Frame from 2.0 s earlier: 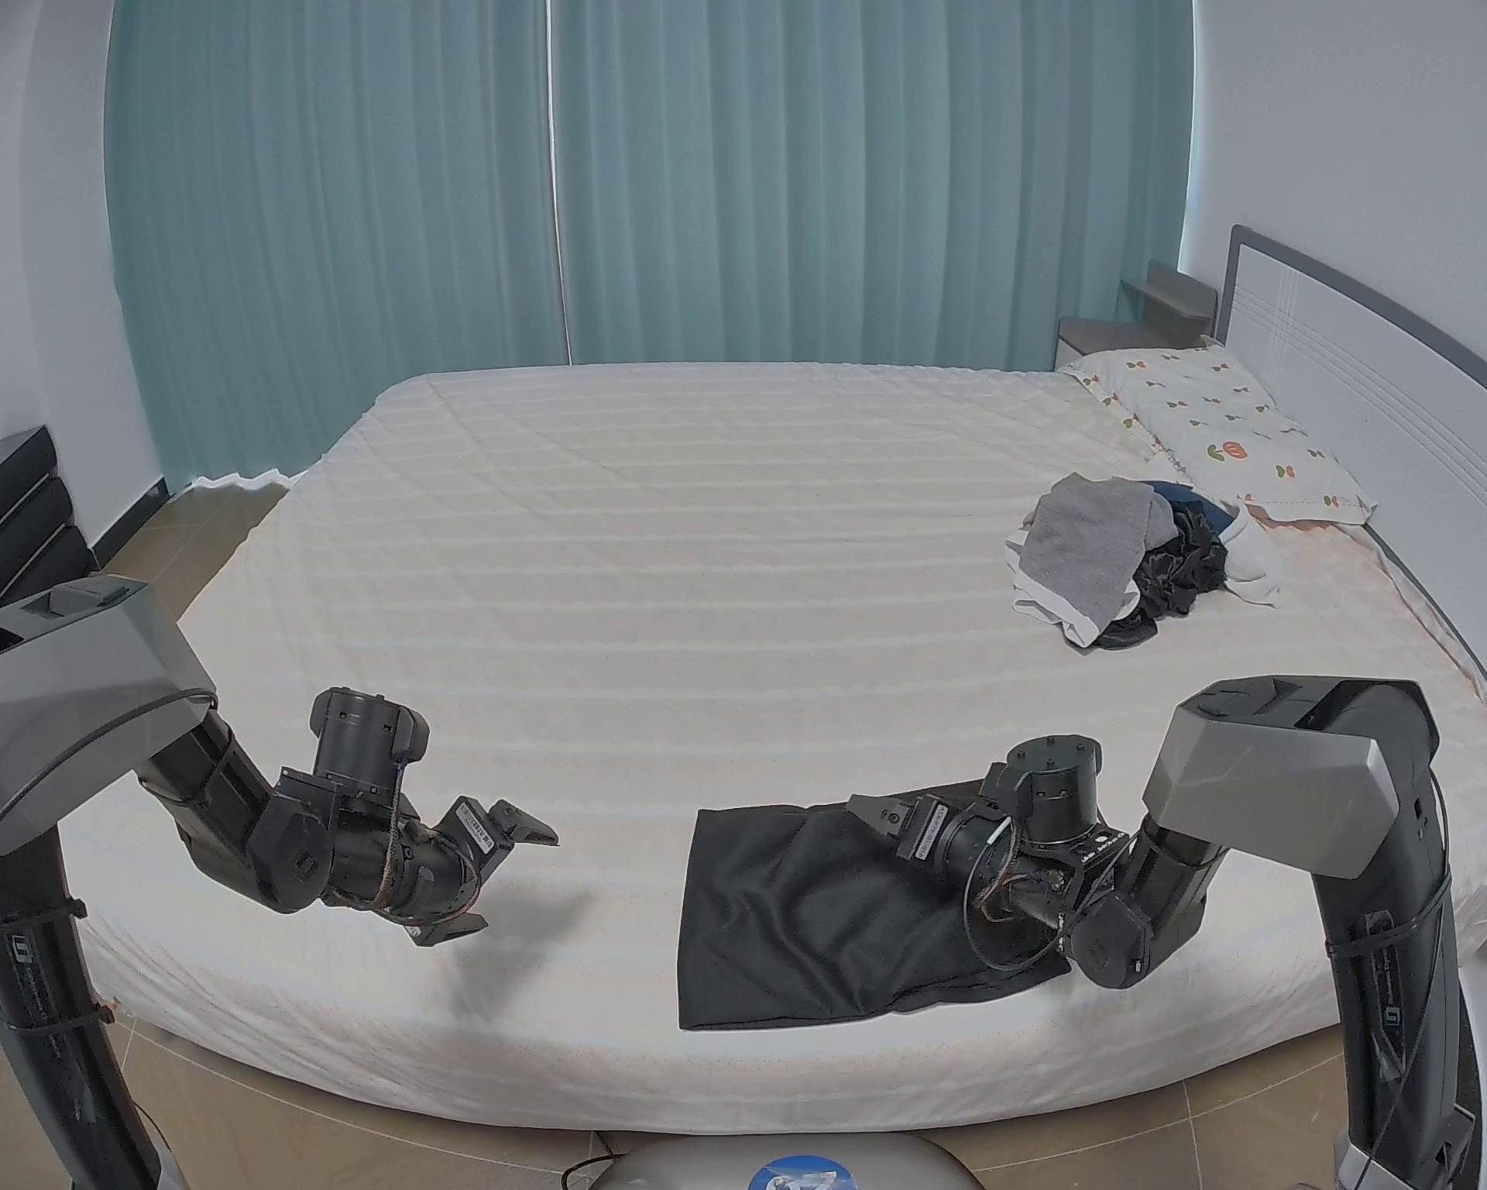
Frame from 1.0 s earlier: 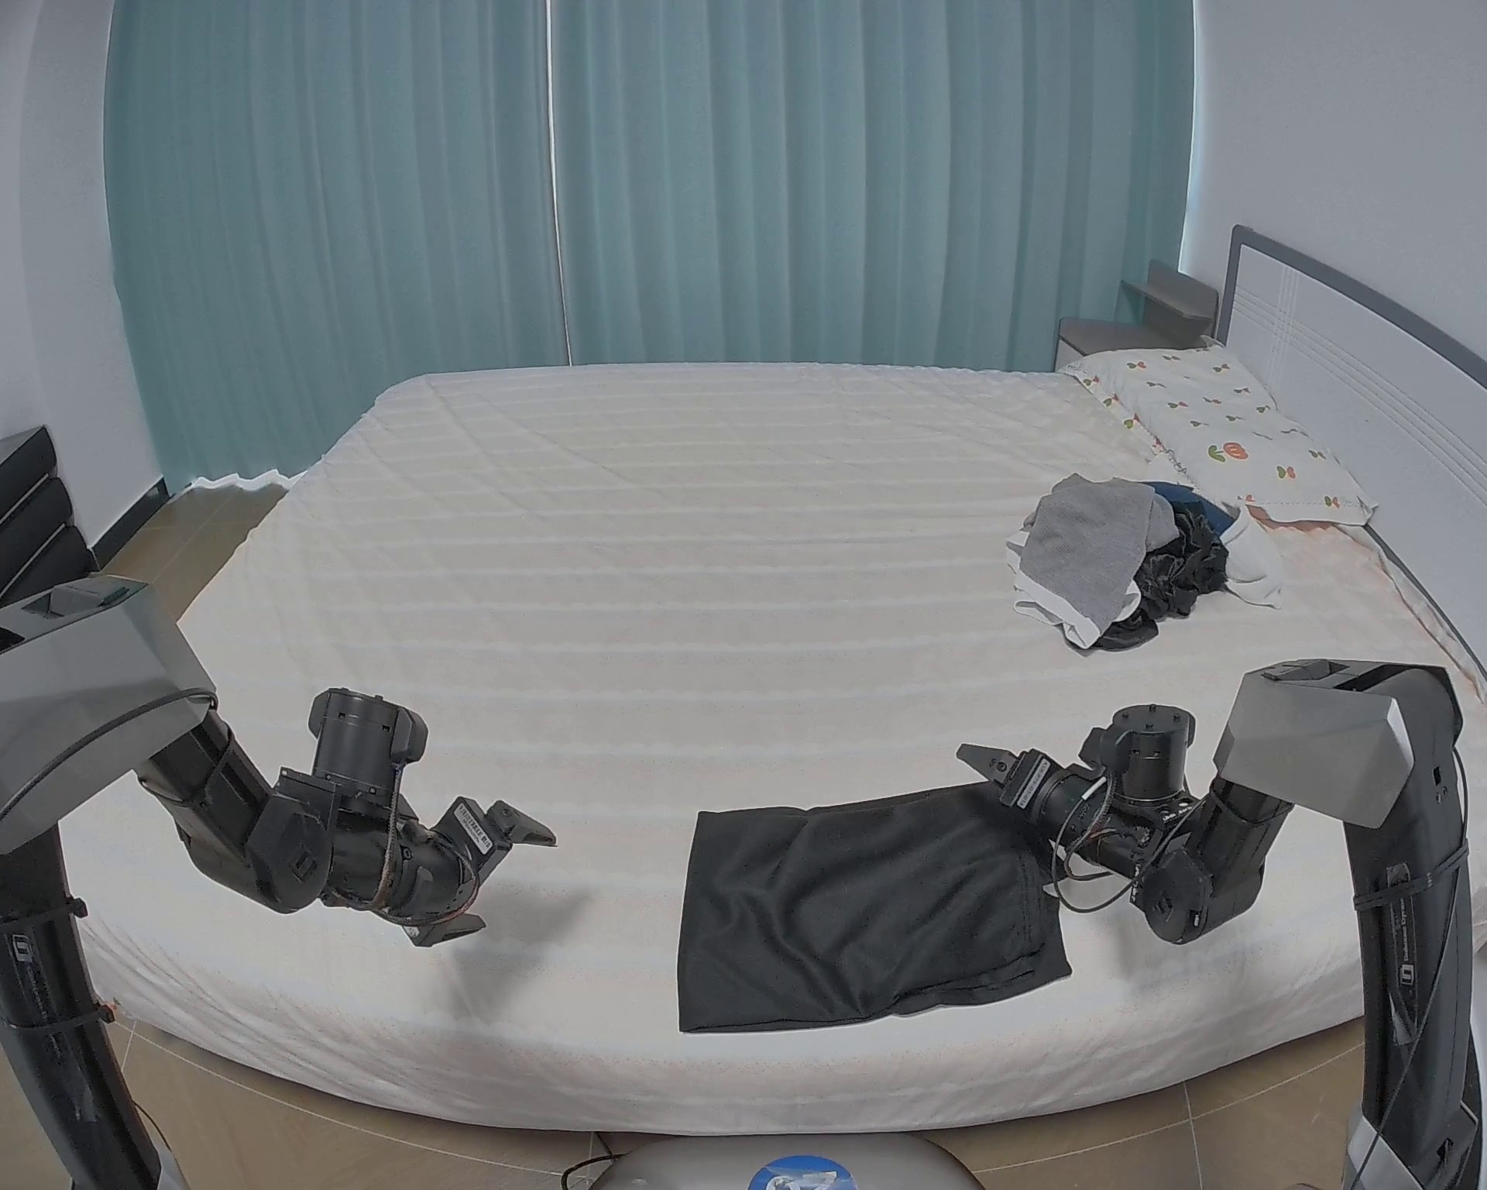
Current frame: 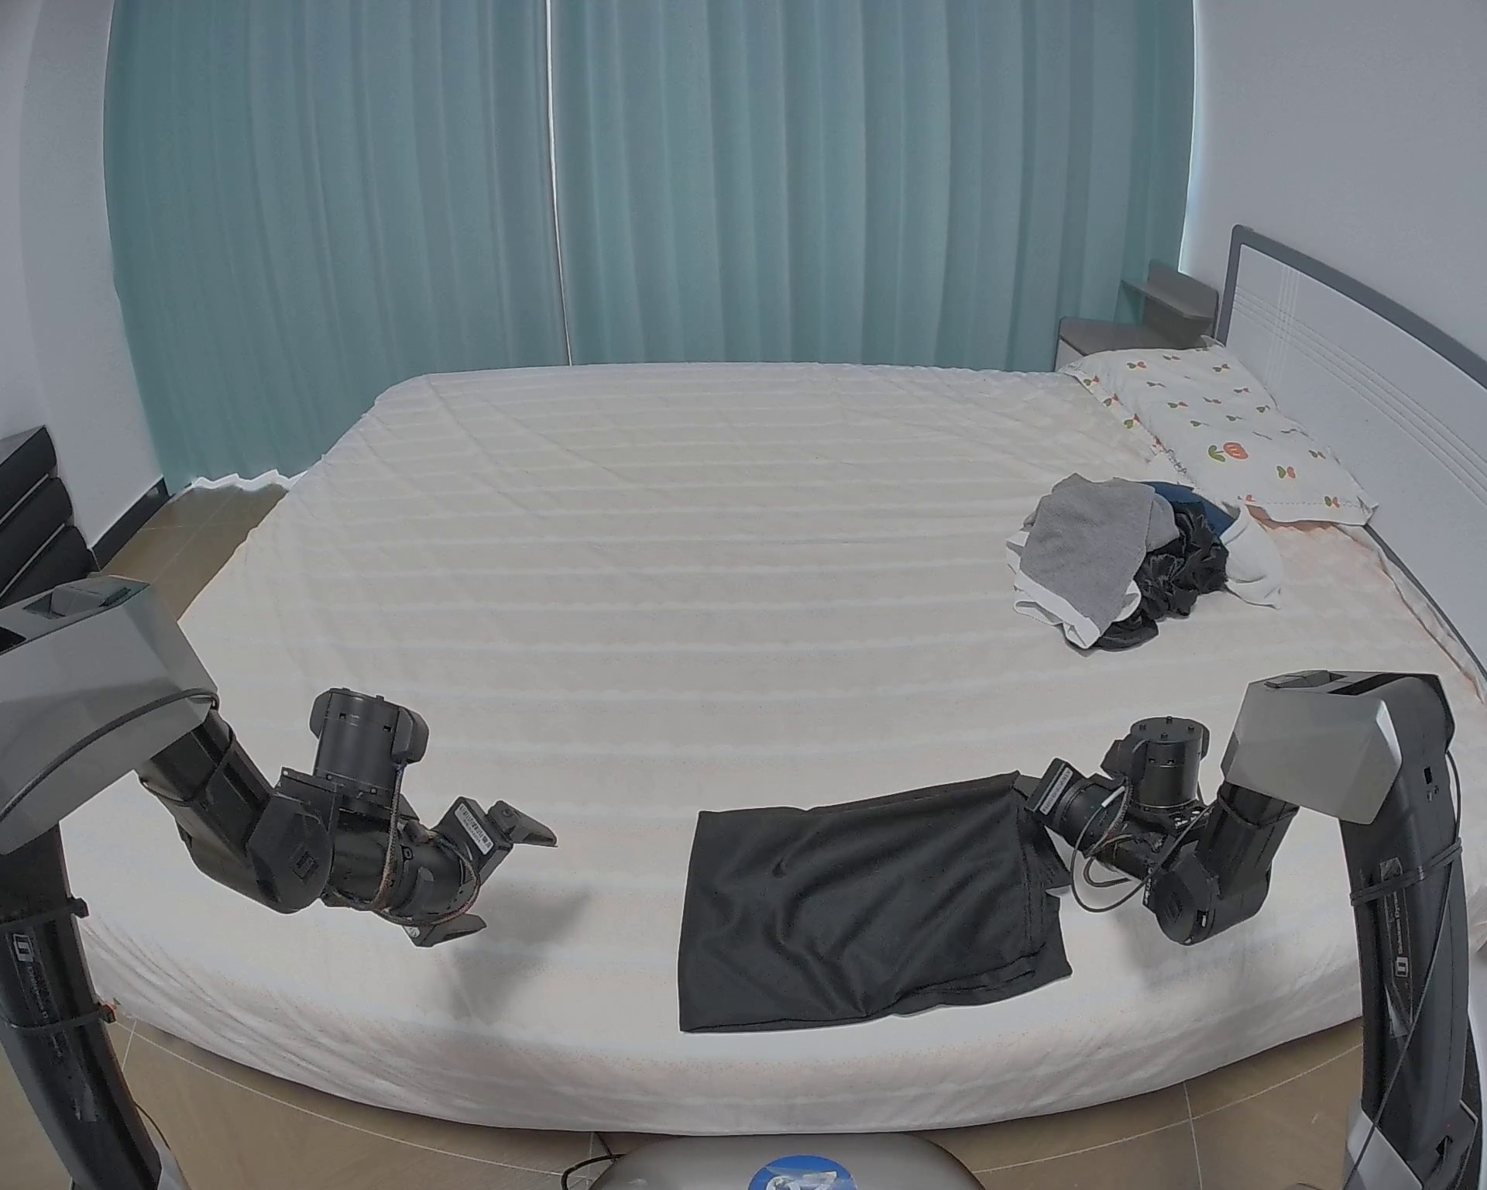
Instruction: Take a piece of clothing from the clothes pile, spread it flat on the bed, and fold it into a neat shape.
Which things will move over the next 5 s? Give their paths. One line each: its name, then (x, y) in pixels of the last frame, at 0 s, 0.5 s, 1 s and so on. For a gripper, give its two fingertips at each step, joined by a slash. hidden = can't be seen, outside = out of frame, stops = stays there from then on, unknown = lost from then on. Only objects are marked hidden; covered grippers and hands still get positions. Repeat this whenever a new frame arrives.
black folded garment: (869, 906) (869, 906) (869, 906) (869, 906) (870, 908) (871, 909) (883, 909) (881, 913) (884, 942) (888, 970) (892, 980)
robot's right gripper: (1023, 774)/(1026, 776) (1013, 756)/(1052, 786) (1019, 817)/(1078, 856) (995, 899)/(1054, 919) (1023, 915)/(1029, 916) (1058, 942)/(1061, 942) (1083, 945)/(1086, 945) (1054, 921)/(1111, 934) (1044, 805)/(1089, 851) (1032, 830)/(1051, 849) (1057, 830)/(1060, 833)

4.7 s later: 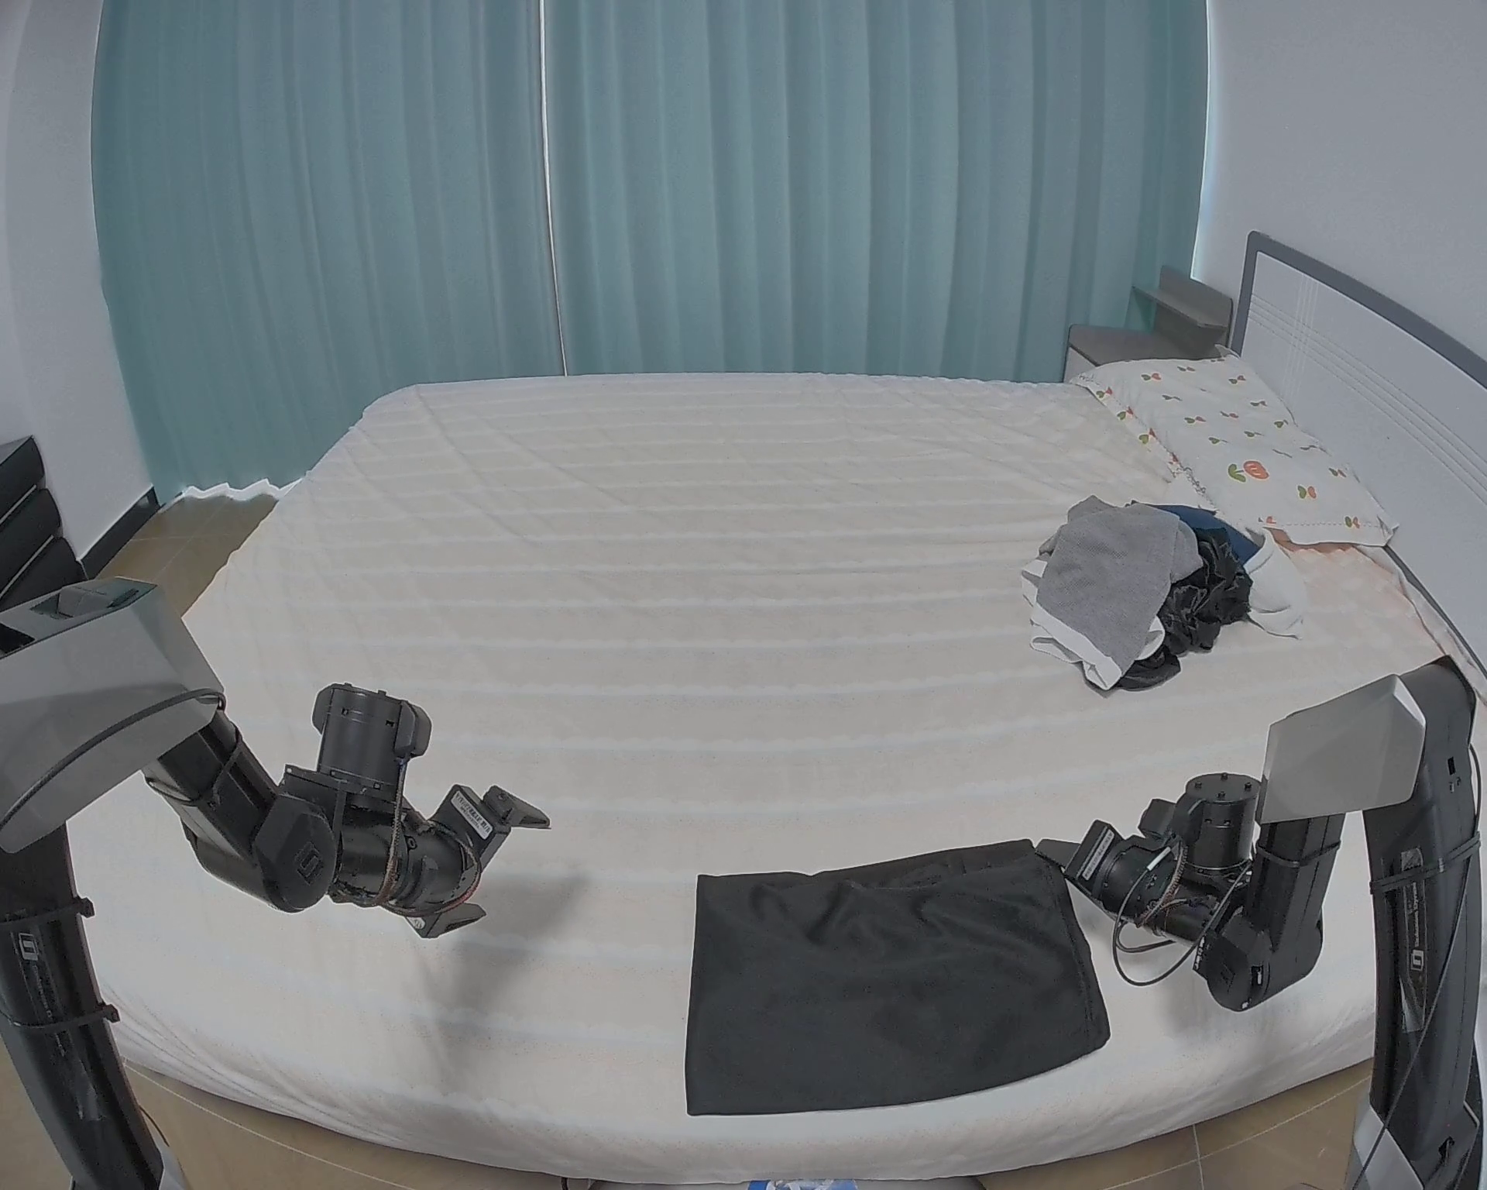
black folded garment: (890, 981) (894, 980) (898, 979) (901, 979) (901, 977) (900, 958) (893, 902) (852, 886) (794, 893) (771, 899) (771, 900)
robot's left gripper: (484, 907)/(545, 821) (483, 907)/(545, 822) (483, 908)/(545, 822) (483, 908)/(545, 823) (485, 909)/(547, 824) (488, 915)/(551, 831) (503, 910)/(568, 825) (544, 893)/(614, 809) (559, 895)/(640, 828) (549, 936)/(639, 898) (562, 970)/(655, 937)
robot's right gripper: (1046, 837)/(1049, 839) (1065, 826)/(1067, 829) (1077, 828)/(1080, 831) (1094, 827)/(1097, 829) (1071, 809)/(1115, 856) (1078, 800)/(1119, 860) (1086, 775)/(1118, 844) (1092, 765)/(1123, 836) (1086, 771)/(1118, 841) stops

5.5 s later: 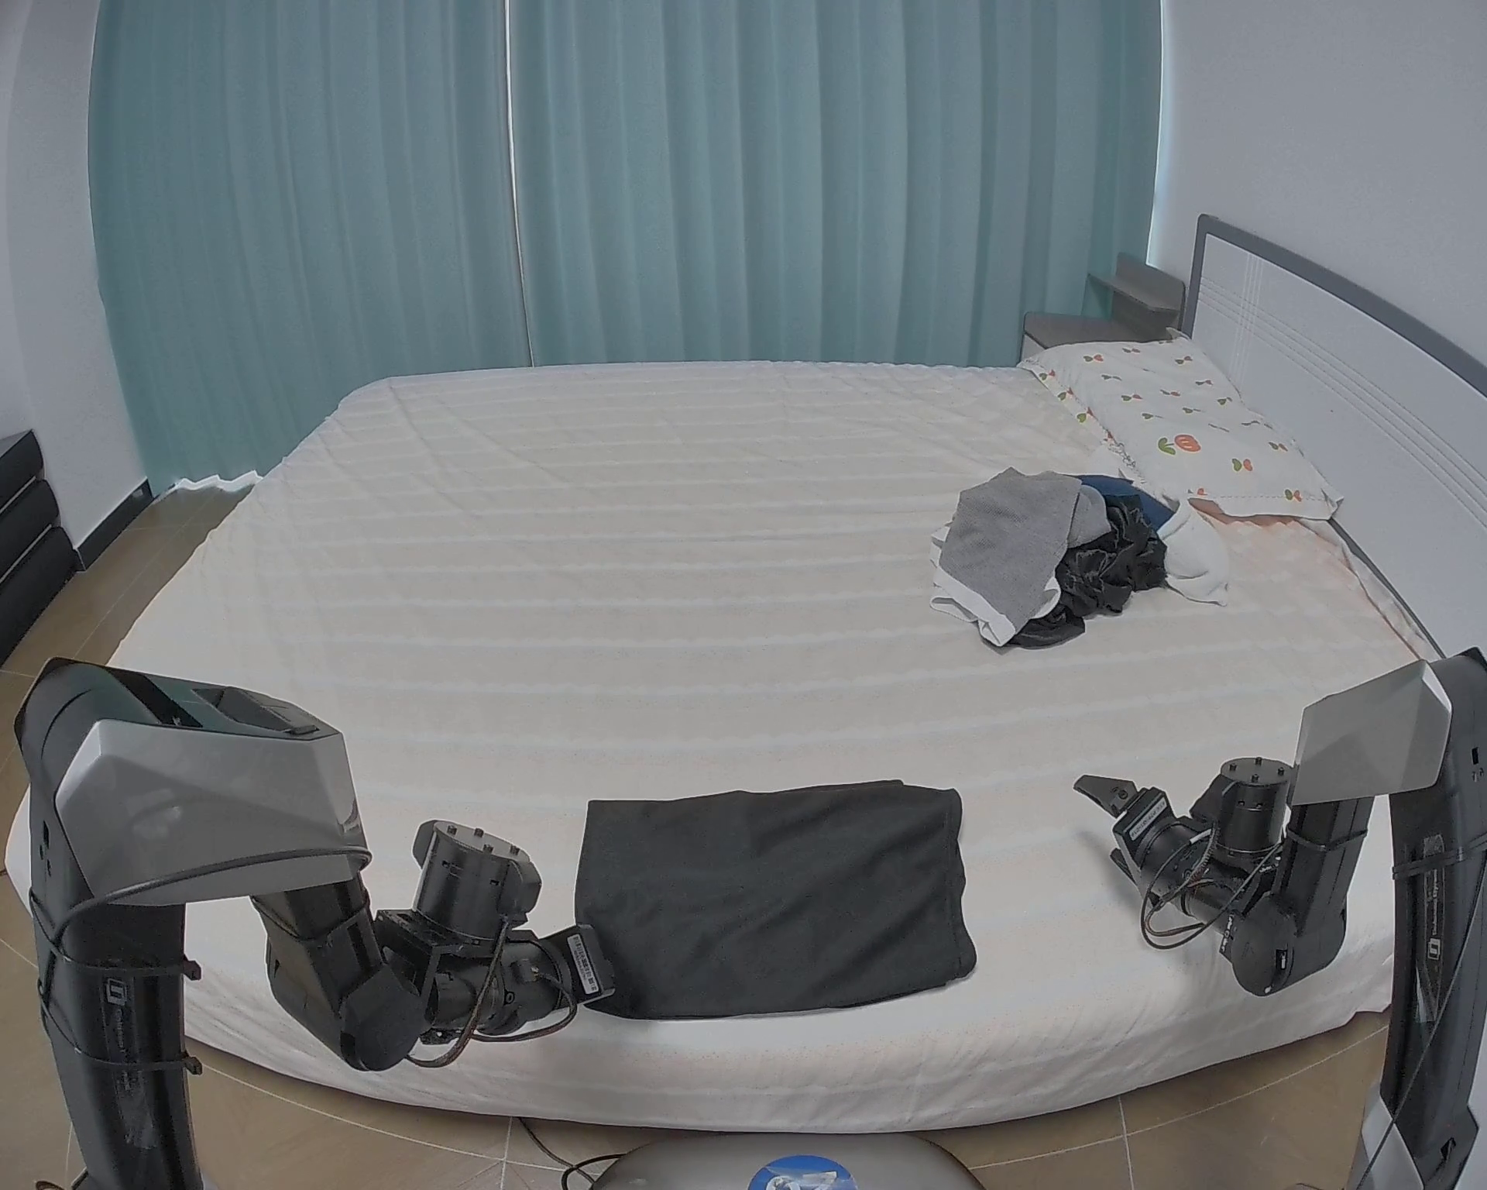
black folded garment: (771, 900) (771, 900) (771, 900) (771, 900) (771, 900) (774, 901) (779, 903) (779, 909) (776, 916) (774, 926) (776, 937)
robot's left gripper: (603, 969)/(609, 966) (585, 977)/(620, 964) (568, 903)/(652, 851) (568, 908)/(650, 857) (605, 887)/(611, 883) (603, 889)/(609, 886) (596, 889)/(602, 885) (586, 890)/(592, 886) (583, 894)/(589, 890) (580, 901)/(586, 897) (535, 937)/(613, 880)

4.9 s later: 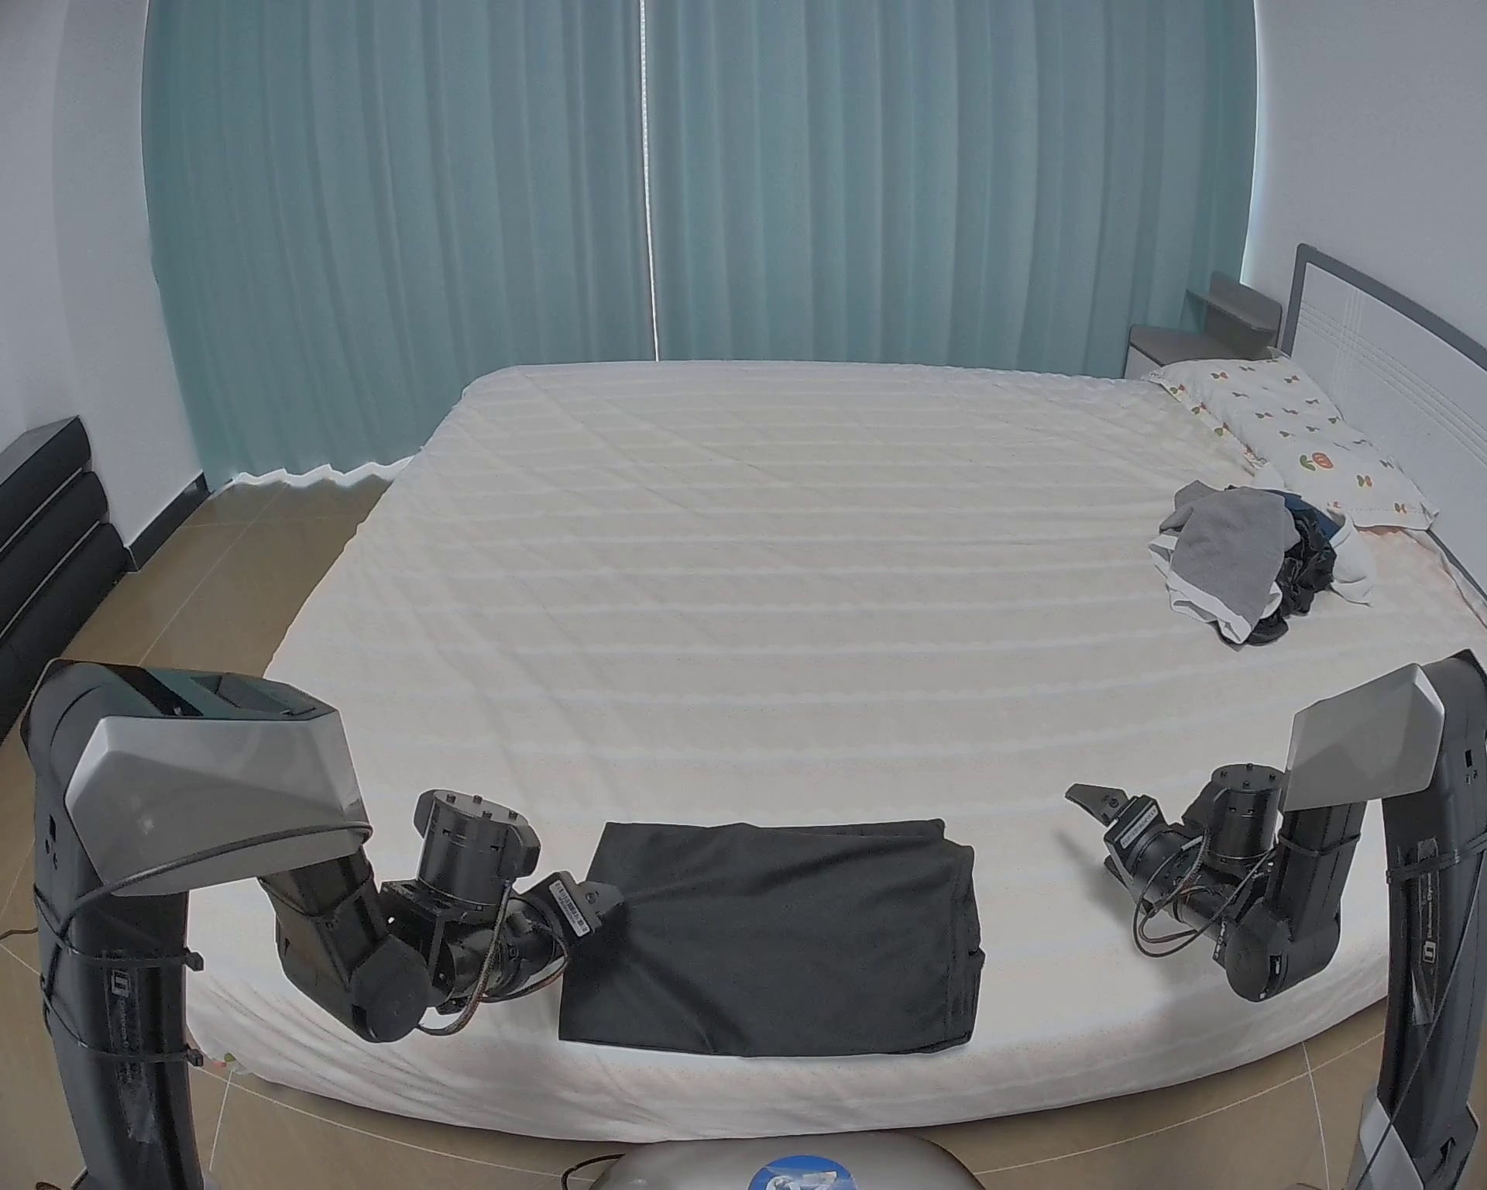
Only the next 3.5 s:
robot's left gripper: (547, 935)/(611, 894) (478, 880)/(550, 808) (360, 796)/(447, 739) (165, 761)/(247, 723) (26, 824)/(107, 832) (3, 933)/(108, 984) (76, 991)/(184, 1056) (75, 993)/(180, 1052)
robot's right gripper: (1076, 785)/(1111, 852) (1099, 754)/(1138, 820) (1187, 716)/(1238, 769) (1300, 763)/(1354, 784) (1358, 971)/(1426, 919) (1395, 1007)/outside (1378, 1020)/(1462, 956) (1387, 1010)/(1468, 951)

